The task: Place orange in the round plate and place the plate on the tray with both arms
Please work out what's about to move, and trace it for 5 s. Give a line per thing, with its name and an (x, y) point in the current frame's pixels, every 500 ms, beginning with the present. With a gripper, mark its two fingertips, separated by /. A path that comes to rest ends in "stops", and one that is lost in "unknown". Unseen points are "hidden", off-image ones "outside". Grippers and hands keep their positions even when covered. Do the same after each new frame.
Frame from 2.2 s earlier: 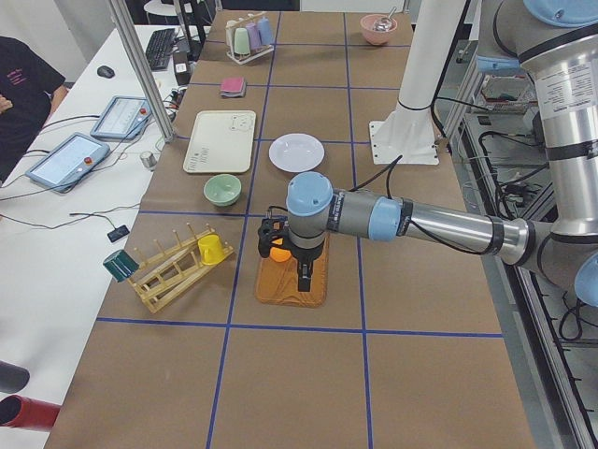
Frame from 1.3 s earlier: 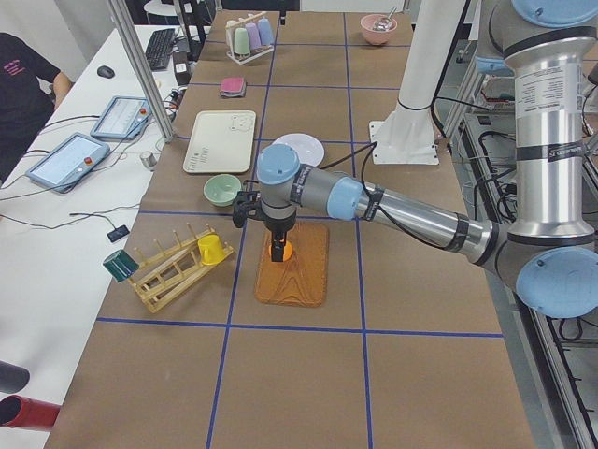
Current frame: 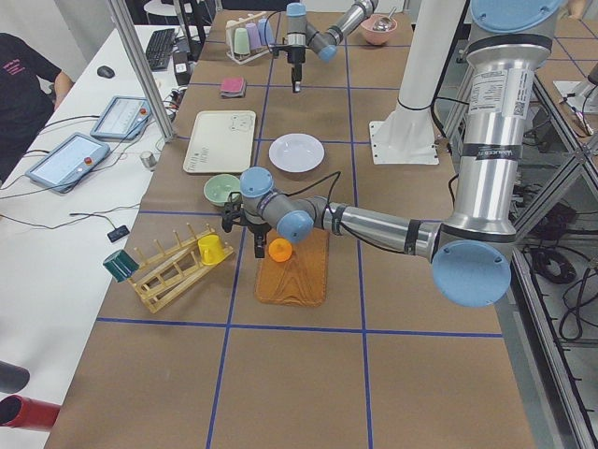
orange: (280, 250) (280, 250) (281, 249) (282, 249) (282, 250) (281, 225) (279, 193) (282, 159) (291, 143) (293, 142) (289, 150)
robot's left gripper: (262, 255)/(264, 230) (265, 255)/(266, 232) (274, 256)/(275, 234) (279, 261)/(280, 238) (281, 261)/(282, 238) (283, 257)/(283, 238) (278, 222)/(278, 204) (282, 168)/(281, 153) (295, 149)/(294, 135) (294, 145)/(293, 129) (282, 146)/(283, 129)
robot's right gripper: (298, 91)/(296, 92) (300, 96)/(298, 97) (302, 99)/(300, 100) (303, 100)/(300, 101) (303, 100)/(300, 101) (302, 100)/(300, 101) (303, 104)/(301, 106) (302, 116)/(300, 118) (300, 120)/(299, 123) (300, 130)/(299, 132) (300, 134)/(299, 135)

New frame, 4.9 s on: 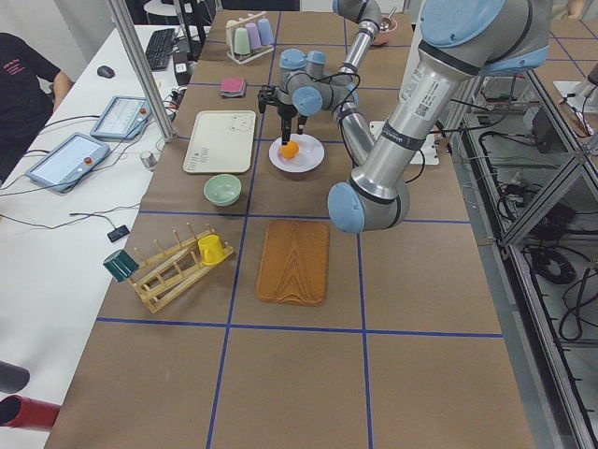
orange: (289, 150) (289, 149) (290, 149) (287, 152) (284, 155) (270, 153) (247, 146) (223, 139) (217, 137) stops
round white plate: (296, 152) (296, 154) (296, 155) (293, 152) (291, 149) (278, 145) (254, 141) (231, 136) (224, 136) stops
robot's left gripper: (284, 144)/(284, 127) (276, 148)/(277, 131) (272, 149)/(274, 131) (268, 151)/(271, 132) (267, 151)/(269, 132) (262, 153)/(266, 134) (245, 173)/(253, 154) (233, 187)/(244, 167) (229, 190)/(240, 171) stops
robot's right gripper: (300, 133)/(299, 135) (300, 137)/(300, 138) (301, 138)/(300, 139) (301, 136)/(300, 136) (298, 130)/(298, 130) (290, 121)/(290, 122) (266, 112)/(267, 113) (248, 113)/(249, 113) (244, 117)/(244, 117) (242, 117)/(244, 119) (238, 106)/(248, 108)

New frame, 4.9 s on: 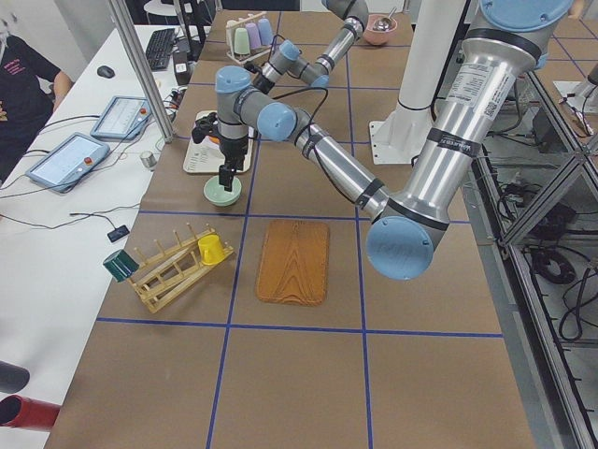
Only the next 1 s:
robot's left gripper: (229, 191)/(240, 171) (228, 192)/(240, 173) (234, 226)/(248, 204)
robot's right gripper: (238, 109)/(247, 111) (254, 94)/(259, 87) (266, 61)/(267, 50)

